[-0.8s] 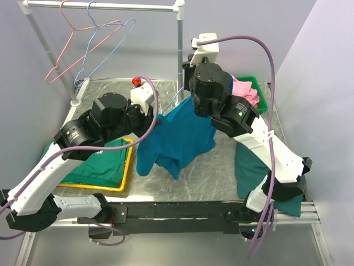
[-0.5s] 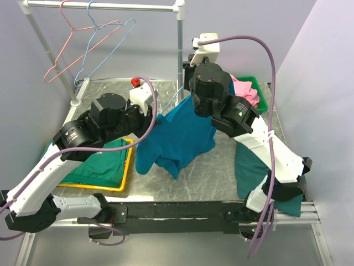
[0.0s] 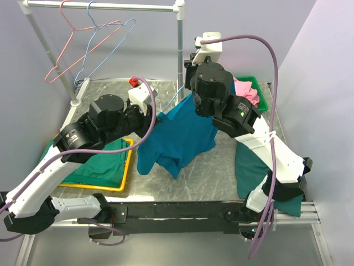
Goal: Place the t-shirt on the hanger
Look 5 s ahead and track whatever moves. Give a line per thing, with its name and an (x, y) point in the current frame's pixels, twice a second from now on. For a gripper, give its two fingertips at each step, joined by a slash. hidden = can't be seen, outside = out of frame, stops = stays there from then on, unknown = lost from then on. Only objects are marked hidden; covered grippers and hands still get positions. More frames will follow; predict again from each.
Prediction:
teal t-shirt: (183, 132) (174, 135) (174, 136) (172, 136) (175, 133) (163, 113) (134, 93) (136, 114) (149, 105) (143, 82) (148, 86)
light blue wire hanger: (195, 86) (191, 86) (190, 85) (185, 84) (183, 84) (156, 69) (117, 44) (139, 64) (147, 57) (139, 38) (145, 43)
robot's left gripper: (159, 118)/(160, 119) (164, 109)/(165, 110) (160, 104)/(169, 110) (152, 114)/(161, 122) (156, 123)/(156, 123) (138, 115)/(138, 115) (107, 94)/(107, 94) (130, 109)/(130, 109) (137, 94)/(137, 94) (133, 67)/(133, 67) (139, 73)/(139, 73)
robot's right gripper: (193, 64)/(193, 64) (187, 69)/(187, 69) (186, 65)/(186, 65) (182, 64)/(182, 64) (177, 68)/(177, 68) (169, 81)/(195, 74) (185, 98)/(208, 93) (177, 112)/(199, 107) (181, 125)/(201, 121) (183, 125)/(204, 122) (184, 127)/(204, 123)

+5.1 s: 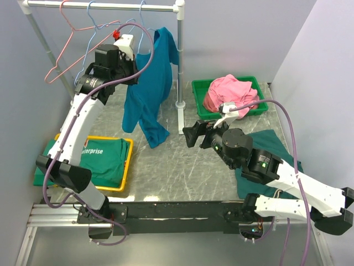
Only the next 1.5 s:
robot's left gripper: (139, 75)/(140, 75) (120, 64)/(142, 67) (158, 107)/(176, 114) (158, 146)/(176, 149)
robot's right gripper: (184, 128)/(204, 124) (185, 128)/(205, 125) (193, 134)/(213, 135) (200, 151)/(217, 153)

